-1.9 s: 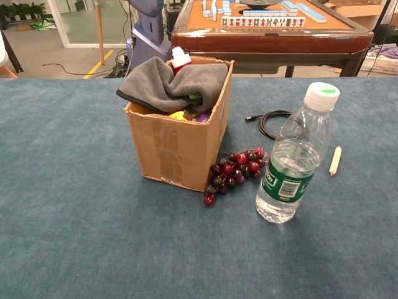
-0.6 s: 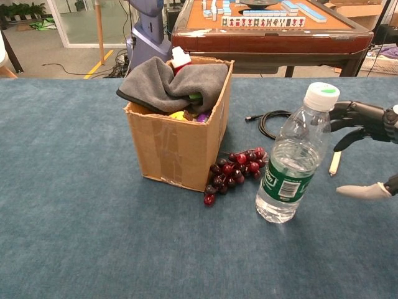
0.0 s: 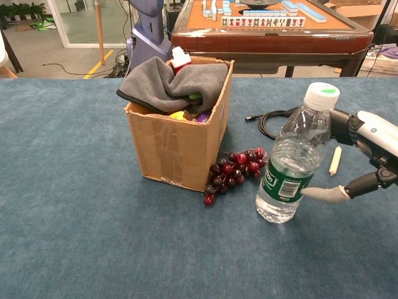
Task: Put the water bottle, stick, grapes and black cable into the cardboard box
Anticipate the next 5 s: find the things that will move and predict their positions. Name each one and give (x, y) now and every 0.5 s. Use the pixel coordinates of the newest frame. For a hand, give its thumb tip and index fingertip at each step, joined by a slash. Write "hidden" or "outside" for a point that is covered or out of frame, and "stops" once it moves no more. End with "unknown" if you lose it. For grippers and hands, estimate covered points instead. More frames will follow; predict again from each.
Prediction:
clear water bottle with green label: (295, 157) (296, 158) (307, 151) (315, 70) (263, 11) (214, 24) (168, 53) (131, 91) stops
five-fingered robot hand: (302, 191)/(283, 115) (285, 192)/(274, 130) (287, 179)/(284, 134) (292, 97)/(293, 39) (244, 32)/(246, 3) (199, 47)/(200, 13) (158, 82)/(159, 30) (173, 54)/(177, 0) (271, 66)/(263, 26) (344, 115)/(328, 91) (360, 147)/(347, 137)

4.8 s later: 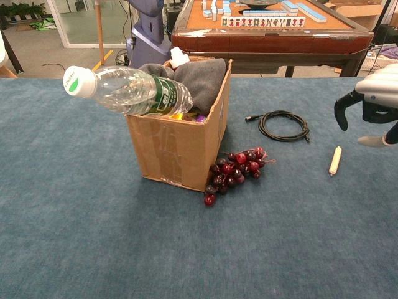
small cream stick: (335, 161) (335, 161) (335, 161) (335, 161) (335, 161) (335, 161) (341, 163) (341, 149) (316, 103) (249, 71) (199, 94)
five-fingered robot hand: (358, 141)/(345, 130) (362, 157)/(350, 149) (351, 161)/(337, 152) (348, 165)/(331, 154) (344, 167)/(326, 157) (340, 169)/(327, 161) (340, 170)/(336, 164) (338, 156)/(336, 150) (311, 113)/(311, 105) (245, 80)/(244, 72) (196, 95)/(184, 77)

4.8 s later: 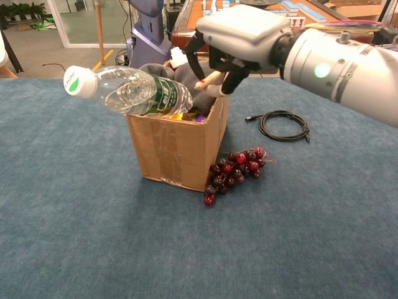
small cream stick: (208, 80) (187, 114) (195, 116) stops
bunch of dark red grapes: (235, 171) (235, 171) (235, 171) (235, 171) (235, 171) (235, 171) (234, 174) (232, 168) (231, 167) (254, 163) (285, 139)
five-fingered robot hand: (206, 89)/(203, 80) (187, 103)/(164, 74) (254, 105)/(231, 74) (289, 144)/(267, 117) (270, 169)/(247, 144) (259, 181)/(235, 155) (259, 186)/(235, 161) (258, 169)/(242, 152) (262, 154)/(258, 146) (288, 135)/(289, 131) (309, 102)/(312, 96)

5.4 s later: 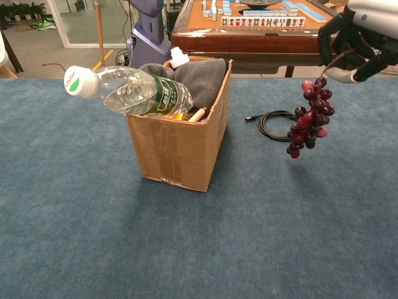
bunch of dark red grapes: (310, 116) (271, 65) (230, 28) (201, 54) (195, 96) (192, 108) stops
five-fingered robot hand: (325, 72)/(328, 65) (287, 3)/(289, 0) (238, 0)/(238, 0) (208, 20)/(208, 14) (221, 53)/(215, 23) (271, 61)/(254, 9) (345, 80)/(324, 51) (345, 124)/(330, 104) (318, 141)/(308, 125) (303, 142)/(297, 130) (297, 140)/(292, 132)

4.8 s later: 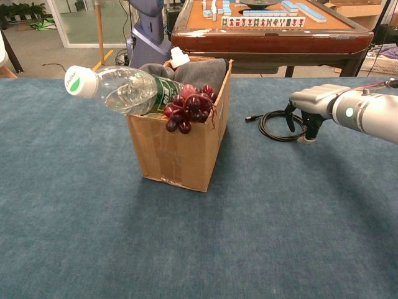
coiled black cable: (282, 126) (282, 126) (281, 125) (286, 123) (287, 111) (287, 81) (283, 34) (243, 14) (199, 45) (188, 67) (188, 67)
five-fingered robot hand: (298, 140)/(293, 131) (295, 141)/(291, 133) (294, 140)/(293, 136) (298, 135)/(297, 132) (300, 114)/(299, 110) (302, 78)/(301, 74) (300, 28)/(300, 22) (263, 10)/(263, 3) (218, 55)/(215, 43) (221, 91)/(184, 25) (339, 61)/(309, 11)

